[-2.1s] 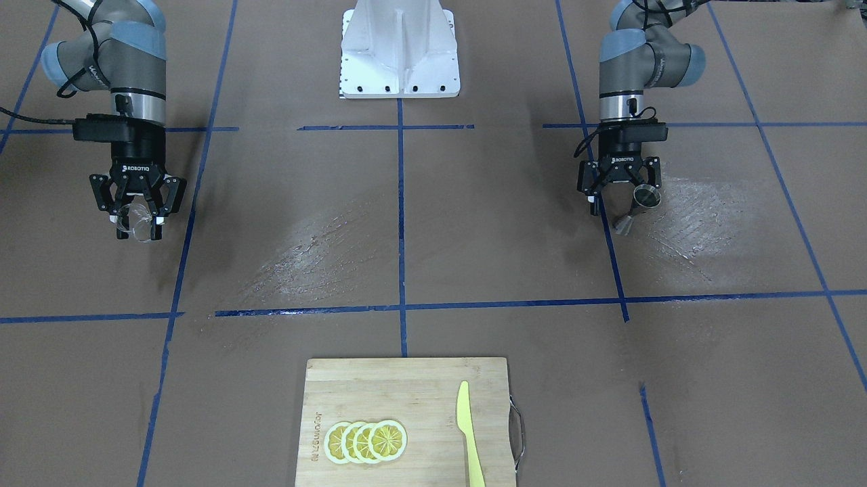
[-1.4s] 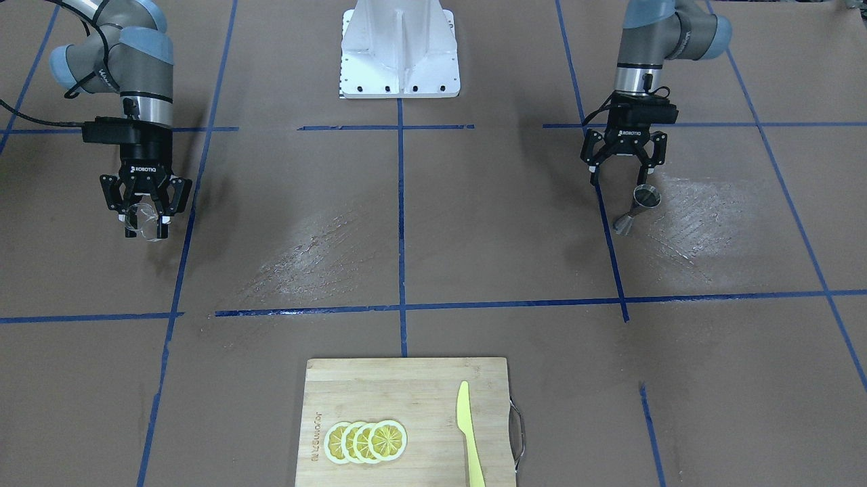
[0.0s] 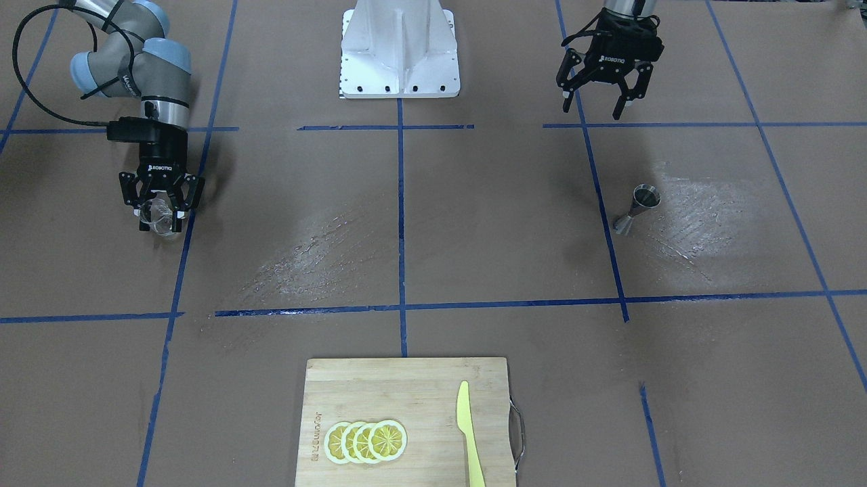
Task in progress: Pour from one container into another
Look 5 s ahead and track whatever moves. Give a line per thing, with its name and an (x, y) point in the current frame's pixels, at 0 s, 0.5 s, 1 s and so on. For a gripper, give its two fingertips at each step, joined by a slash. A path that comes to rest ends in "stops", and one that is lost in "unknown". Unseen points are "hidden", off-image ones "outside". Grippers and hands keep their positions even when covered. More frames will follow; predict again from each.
robot's left gripper: (613, 119)/(567, 111) (609, 113)/(563, 104) (608, 113)/(561, 104) (607, 113)/(561, 104) (607, 113)/(561, 104) (605, 112)/(559, 102) (604, 109)/(558, 99) (599, 108)/(554, 96) (601, 109)/(554, 97) (610, 115)/(563, 101) (638, 124)/(588, 107)
robot's right gripper: (173, 235)/(146, 233) (184, 228)/(136, 225) (187, 228)/(138, 225) (188, 228)/(140, 225) (186, 230)/(143, 227) (191, 225)/(142, 223) (196, 207)/(147, 207) (204, 175)/(156, 178) (192, 149)/(144, 154) (177, 120)/(129, 125) (142, 119)/(87, 121)

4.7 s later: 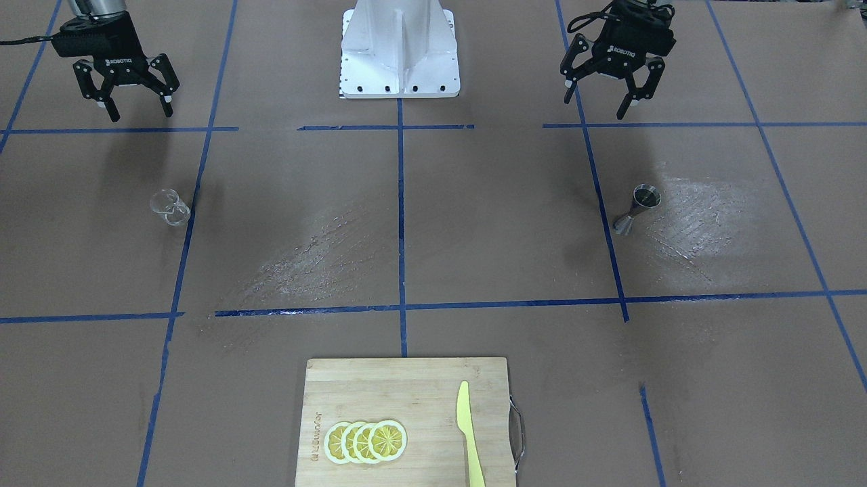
robot's left gripper: (617, 118)/(568, 103) (659, 129)/(608, 112) (767, 164)/(702, 148) outside/(828, 188) outside/(866, 194) outside outside outside outside outside outside
robot's right gripper: (169, 118)/(119, 121) (122, 121)/(65, 124) (57, 117)/outside outside outside outside outside outside outside outside outside

